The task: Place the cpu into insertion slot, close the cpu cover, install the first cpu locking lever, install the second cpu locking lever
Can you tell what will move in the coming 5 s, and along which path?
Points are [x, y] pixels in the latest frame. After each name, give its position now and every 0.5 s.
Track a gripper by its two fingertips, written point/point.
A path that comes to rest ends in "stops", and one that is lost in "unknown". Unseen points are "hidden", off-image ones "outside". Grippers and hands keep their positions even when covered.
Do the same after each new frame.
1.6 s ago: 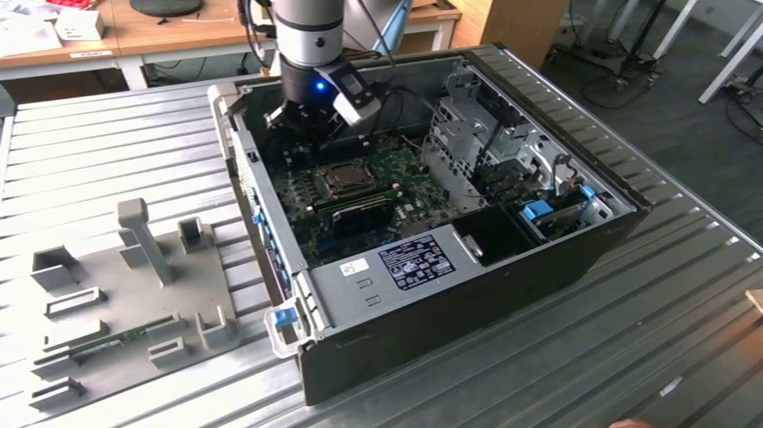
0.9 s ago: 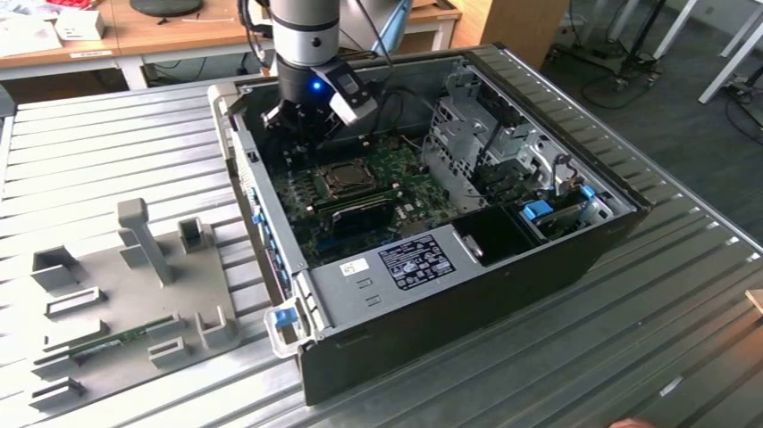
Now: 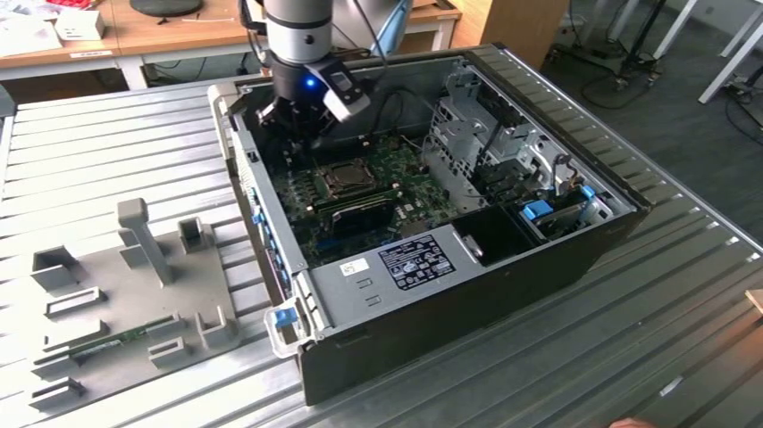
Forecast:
metal cpu locking lever: [312, 155] [312, 155] [312, 155] [312, 155] [312, 155] [313, 154] [314, 153] [315, 152] [317, 151] [323, 152] [330, 153]
gripper: [308, 156]/[307, 156] [305, 155]/[305, 155] [304, 154]/[304, 154] [304, 153]/[304, 153] [303, 152]/[303, 152] [303, 150]/[302, 150] [303, 150]/[303, 150] [305, 149]/[305, 149] [310, 148]/[310, 148] [315, 147]/[315, 147] [321, 146]/[321, 146]

